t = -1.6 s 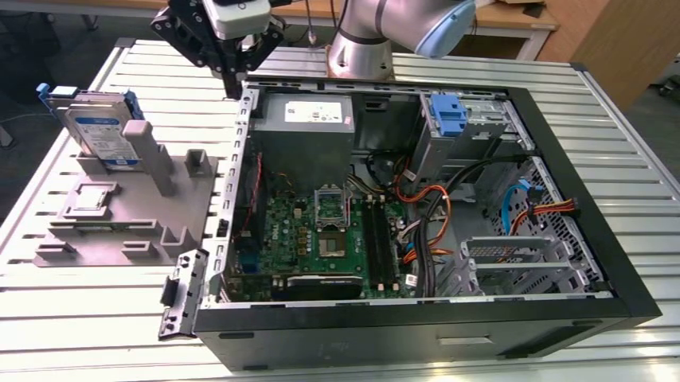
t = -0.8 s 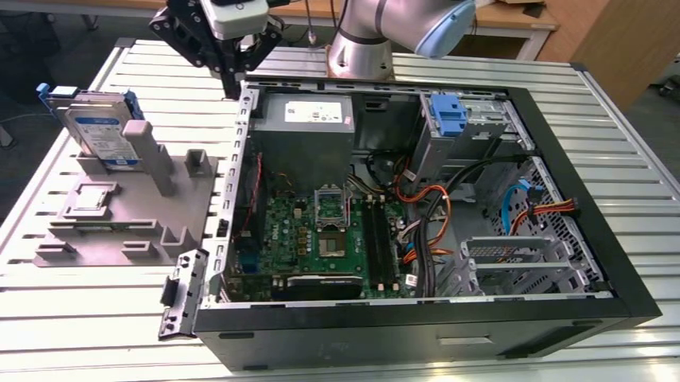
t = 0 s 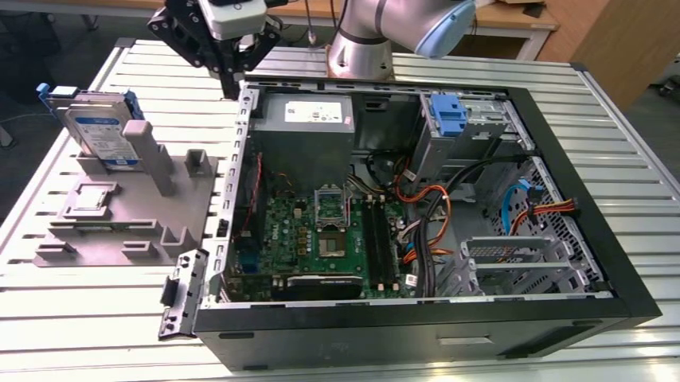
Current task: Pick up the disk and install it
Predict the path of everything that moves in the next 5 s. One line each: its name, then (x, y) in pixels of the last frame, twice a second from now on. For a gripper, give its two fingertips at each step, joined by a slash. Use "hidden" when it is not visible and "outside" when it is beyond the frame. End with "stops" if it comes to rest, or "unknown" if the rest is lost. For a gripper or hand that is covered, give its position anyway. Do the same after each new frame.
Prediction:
gripper: (235, 97)/(235, 97) (234, 97)/(234, 97) (234, 97)/(233, 97) (231, 97)/(231, 97) (229, 97)/(229, 97) (227, 97)/(227, 97) (224, 97)/(223, 97) (221, 94)/(220, 94) (211, 92)/(211, 92) (196, 91)/(196, 91) (178, 91)/(177, 91)

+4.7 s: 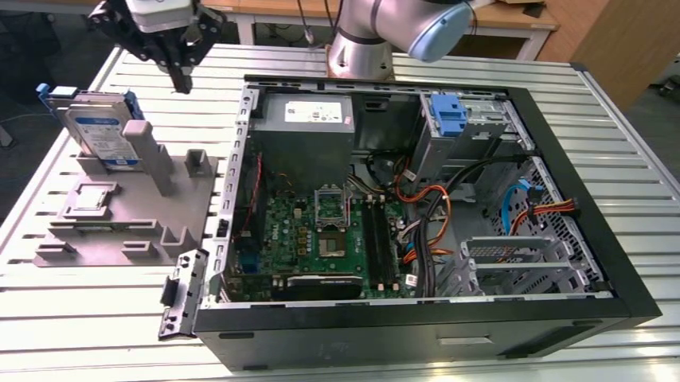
gripper: (188, 91)/(188, 91) (173, 90)/(172, 90) (169, 87)/(168, 87) (169, 86)/(169, 86) (169, 86)/(169, 86) (170, 84)/(170, 84) (166, 83)/(165, 83) (156, 82)/(156, 82) (145, 81)/(145, 81) (132, 80)/(132, 80) (118, 78)/(118, 78)

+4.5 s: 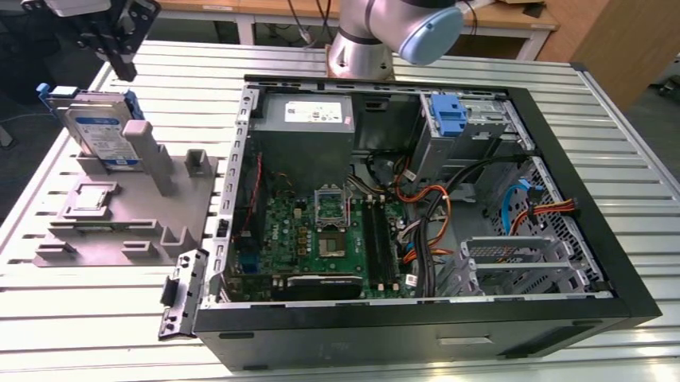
gripper: (132, 80)/(132, 80) (118, 78)/(118, 78) (106, 77)/(105, 77) (92, 77)/(92, 77) (76, 77)/(76, 77) (61, 78)/(61, 78) stops

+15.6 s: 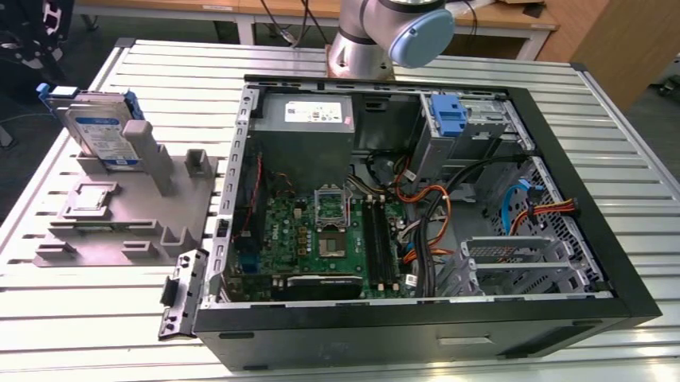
gripper: (59, 82)/(59, 82) (59, 83)/(59, 83) (59, 84)/(59, 84) (59, 84)/(59, 84) (59, 84)/(59, 84) (59, 84)/(59, 84) (60, 85)/(60, 85) (61, 87)/(61, 87) (66, 84)/(55, 93) (68, 81)/(48, 99) (71, 81)/(49, 101)

